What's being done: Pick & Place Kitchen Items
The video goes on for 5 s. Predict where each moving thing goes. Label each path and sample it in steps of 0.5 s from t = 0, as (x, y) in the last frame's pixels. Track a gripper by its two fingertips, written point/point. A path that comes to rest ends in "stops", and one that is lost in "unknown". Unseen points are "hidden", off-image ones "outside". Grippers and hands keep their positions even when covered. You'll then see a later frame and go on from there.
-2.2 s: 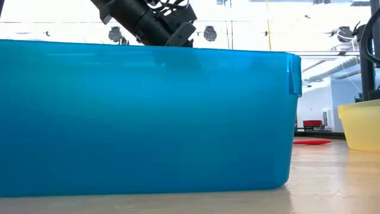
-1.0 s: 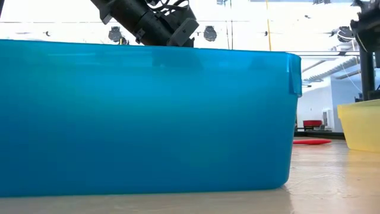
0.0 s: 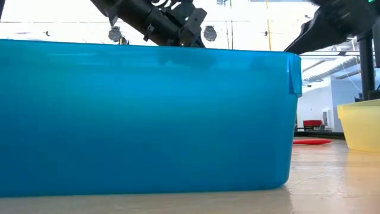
red utensil with rounded handle: (303, 142) (303, 142) (303, 142) (303, 142) (303, 142) (303, 142) (303, 142) (303, 142) (307, 142) (312, 142) (316, 141)
left gripper: (230, 82)/(223, 82) (211, 105)/(203, 105) (212, 112)/(202, 112) (217, 119)/(206, 119) (227, 128)/(215, 128) (223, 137)/(212, 137) (220, 141)/(209, 141) (218, 141)/(210, 141) (216, 141)/(209, 141) (215, 141)/(208, 141) (213, 141)/(208, 141)
right gripper: (281, 53)/(286, 55) (264, 87)/(270, 89) (259, 94)/(266, 97) (258, 102)/(265, 105) (262, 109)/(269, 113) (262, 110)/(270, 113) (261, 107)/(269, 111) (255, 95)/(262, 98) (256, 104)/(263, 107) (262, 126)/(270, 129) (266, 139)/(273, 141)

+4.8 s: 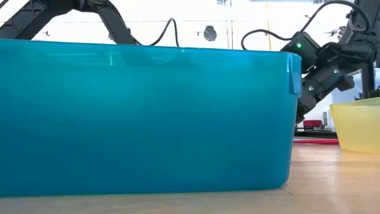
left gripper: (214, 141)/(208, 141) (213, 141)/(209, 141) (213, 136)/(209, 136) (212, 124)/(208, 124) (204, 112)/(200, 112) (196, 99)/(192, 99) (151, 80)/(146, 80) (52, 50)/(46, 49) outside outside outside
right gripper: (266, 139)/(273, 141) (266, 139)/(273, 141) (265, 137)/(271, 140) (261, 128)/(267, 130) (258, 120)/(264, 122) (256, 112)/(262, 114) (254, 107)/(260, 109) stops

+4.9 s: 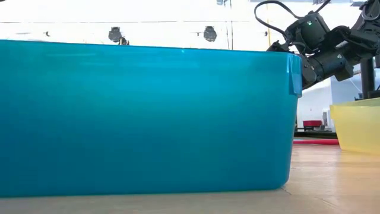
left gripper: outside outside outside outside (97, 35)/(92, 40) (111, 59)/(102, 62) (113, 83)/(95, 85) (127, 111)/(105, 112) (140, 131)/(117, 133) (147, 135)/(124, 136) (165, 135)/(145, 136)
right gripper: (254, 107)/(260, 109) (254, 107)/(260, 109) (254, 107)/(260, 109) (254, 107)/(260, 109) (254, 107)/(260, 109) (254, 106)/(260, 109) (253, 105)/(259, 108) (246, 95)/(252, 98) (244, 92)/(250, 94) (244, 92)/(250, 94) (238, 97)/(245, 100)

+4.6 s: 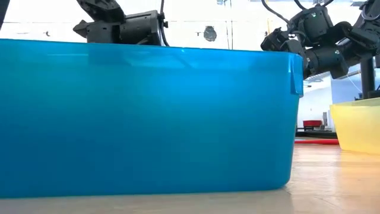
left gripper: (148, 136)/(126, 137) (169, 135)/(150, 136) (190, 134)/(175, 136) (190, 135)/(174, 136) (179, 137)/(163, 138) (163, 139)/(145, 140) (160, 140)/(142, 141) stops
right gripper: (244, 92)/(250, 94) (237, 99)/(244, 101) (229, 106)/(237, 108) (204, 126)/(214, 128) (201, 130)/(210, 133) (201, 129)/(210, 131) (201, 134)/(211, 136) (204, 139)/(214, 141) (204, 137)/(213, 139) (201, 133)/(210, 136) (200, 134)/(210, 136)

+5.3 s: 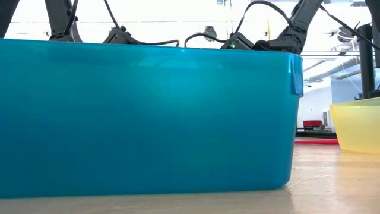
left gripper: (157, 139)/(139, 140) (154, 134)/(137, 136) (152, 136)/(135, 138) (154, 139)/(137, 140) (156, 141)/(141, 142) (151, 137)/(135, 138) (147, 136)/(130, 138) (148, 138)/(132, 140) (151, 140)/(135, 141) (154, 141)/(139, 143) (154, 141)/(140, 143)
right gripper: (199, 134)/(209, 137) (205, 140)/(215, 143) (209, 140)/(219, 143) (209, 140)/(219, 142) (208, 139)/(218, 142) (208, 139)/(217, 141) (208, 139)/(217, 141) (205, 138)/(215, 140) (202, 133)/(212, 135) (199, 126)/(209, 128) (199, 137)/(209, 139)

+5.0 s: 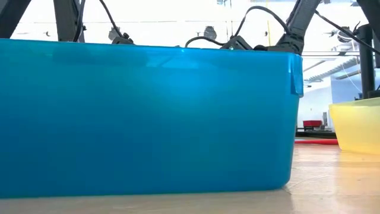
light green utensil: hidden hidden hidden hidden hidden hidden hidden hidden (98, 53) (28, 19) hidden
left gripper: (154, 141)/(140, 143) (156, 140)/(141, 141) (157, 140)/(142, 141) (164, 141)/(152, 142) (164, 141)/(157, 143) (163, 141)/(159, 143) (162, 135)/(158, 136) (157, 102)/(152, 103) (118, 64)/(112, 65) (13, 23)/(8, 24) outside
right gripper: (199, 137)/(209, 139) (202, 139)/(211, 141) (201, 138)/(210, 140) (201, 137)/(210, 139) (201, 137)/(210, 139) (200, 132)/(210, 135) (202, 112)/(212, 114) (217, 93)/(226, 95) (222, 92)/(230, 94) (222, 92)/(230, 94) (216, 85)/(224, 87)

